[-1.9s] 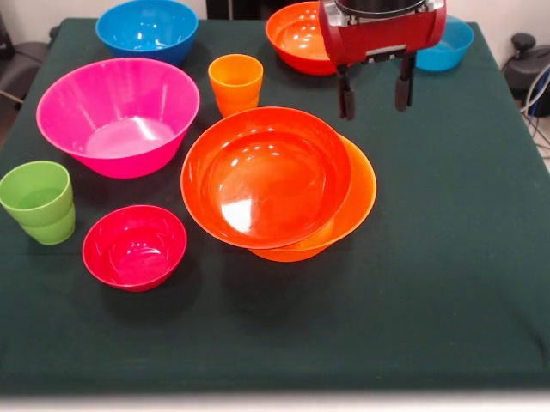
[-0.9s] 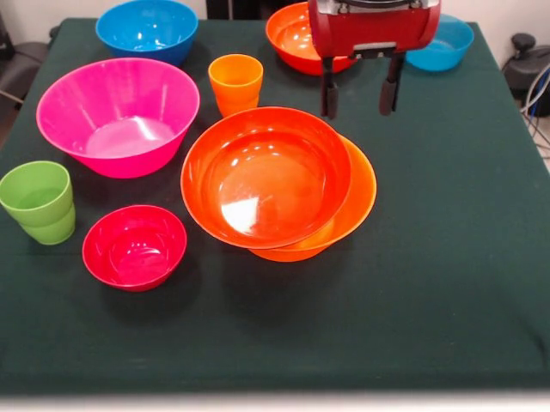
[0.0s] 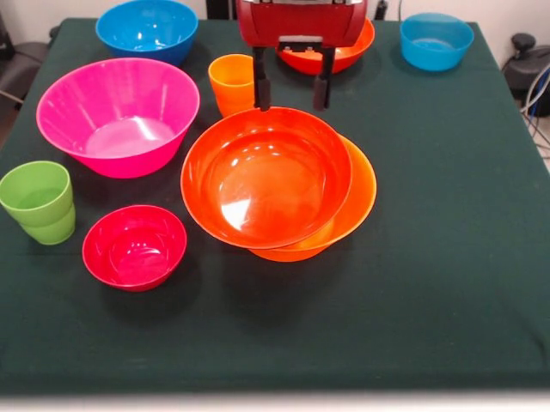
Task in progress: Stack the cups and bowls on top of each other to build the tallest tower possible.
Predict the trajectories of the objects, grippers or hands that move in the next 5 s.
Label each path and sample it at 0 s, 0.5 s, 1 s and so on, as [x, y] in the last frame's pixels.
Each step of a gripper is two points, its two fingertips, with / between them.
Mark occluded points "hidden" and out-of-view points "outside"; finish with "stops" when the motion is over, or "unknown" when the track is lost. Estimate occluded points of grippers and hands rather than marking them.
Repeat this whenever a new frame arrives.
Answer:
robot gripper: [263, 109]/[321, 108] [243, 116]/[298, 117] [218, 127]/[270, 130] [222, 111]/[273, 113] [238, 82]/[290, 84] [243, 70]/[293, 73] [244, 63]/[291, 67] [238, 62]/[283, 66] [230, 61]/[276, 65] [230, 62]/[275, 66] [238, 67]/[282, 70]

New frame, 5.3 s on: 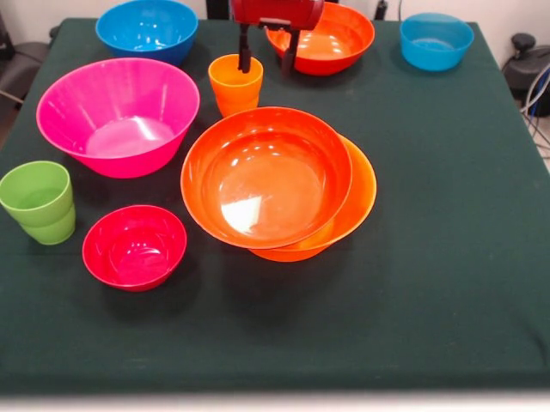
robot gripper: [244, 71]/[287, 74] [243, 75]/[284, 77] [237, 73]/[275, 76] [247, 78]/[259, 80] [246, 77]/[258, 79] [237, 74]/[266, 79] [233, 75]/[273, 81] [239, 80]/[278, 86] [245, 83]/[283, 89] [250, 81]/[277, 87] [254, 78]/[266, 84]

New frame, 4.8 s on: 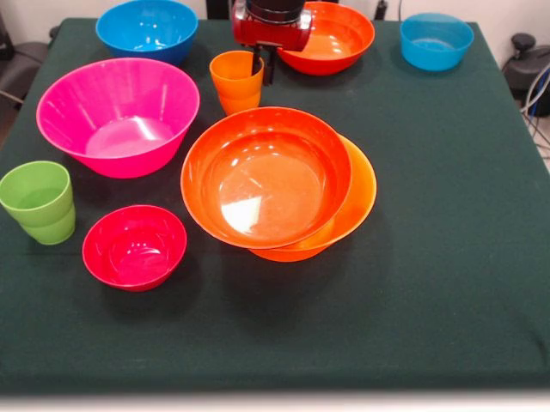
orange cup: [237, 83] [235, 81] [235, 52] [237, 29] [240, 21] [239, 28] [237, 39] [240, 45] [246, 46] [247, 54] [247, 71]
robot gripper: [255, 79]/[267, 84] [253, 76]/[265, 83] [253, 48]/[266, 55] [256, 25]/[270, 33] [258, 16]/[273, 25] [260, 22]/[275, 31] [260, 32]/[276, 43] [266, 35]/[282, 48] [271, 36]/[288, 49] [271, 44]/[289, 56] [271, 61]/[288, 72]

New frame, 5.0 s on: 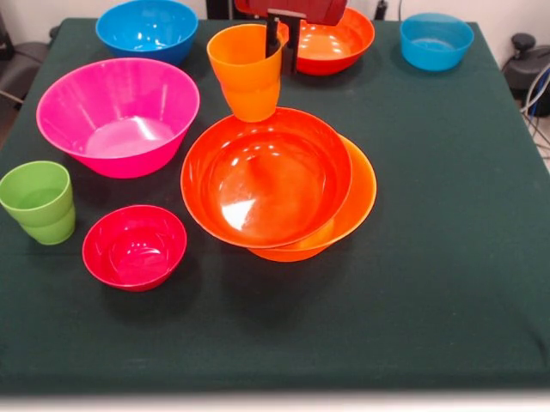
orange cup: [247, 71] [249, 77] [263, 87] [271, 94] [272, 101] [271, 108] [271, 112] [274, 118] [277, 122] [272, 125] [266, 131]
shallow red-orange bowl: [266, 178] [266, 175] [265, 179] [264, 171] [258, 164] [246, 163] [245, 163] [246, 159] [245, 145] [241, 147] [241, 147]
red cup: hidden hidden hidden hidden [275, 205] [272, 205] [272, 205] [272, 202] [269, 195] [260, 198] [260, 198]
robot gripper: [271, 61]/[288, 72] [274, 73]/[290, 84] [289, 81]/[305, 91] [296, 90]/[312, 99] [296, 98]/[312, 107] [295, 104]/[311, 114] [295, 109]/[312, 118] [298, 116]/[315, 124] [301, 121]/[318, 128] [296, 124]/[313, 131] [290, 130]/[308, 138]

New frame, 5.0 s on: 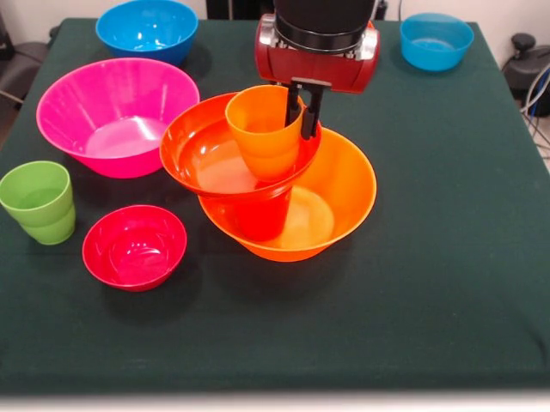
robot gripper: [290, 130]/[308, 138] [285, 130]/[302, 137] [272, 130]/[321, 140] [272, 128]/[326, 140] [271, 127]/[325, 139] [281, 127]/[310, 136] [286, 128]/[303, 135] [285, 127]/[301, 134] [283, 127]/[300, 133] [277, 127]/[305, 134] [265, 127]/[317, 136]

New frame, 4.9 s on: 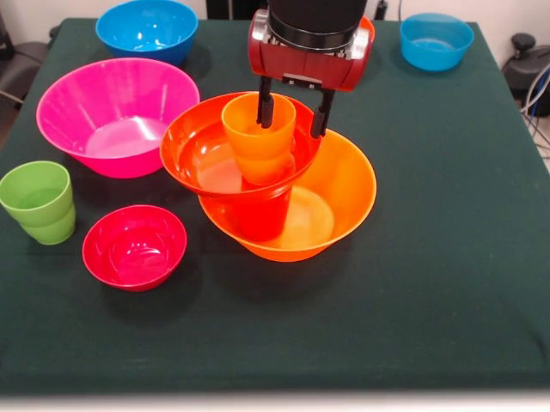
robot gripper: [265, 127]/[317, 136] [265, 127]/[317, 136] [266, 126]/[319, 136] [273, 113]/[328, 122] [275, 90]/[331, 100] [275, 78]/[332, 90] [262, 64]/[320, 76] [227, 49]/[289, 64] [208, 44]/[272, 60] [204, 42]/[269, 58] [221, 36]/[286, 50]

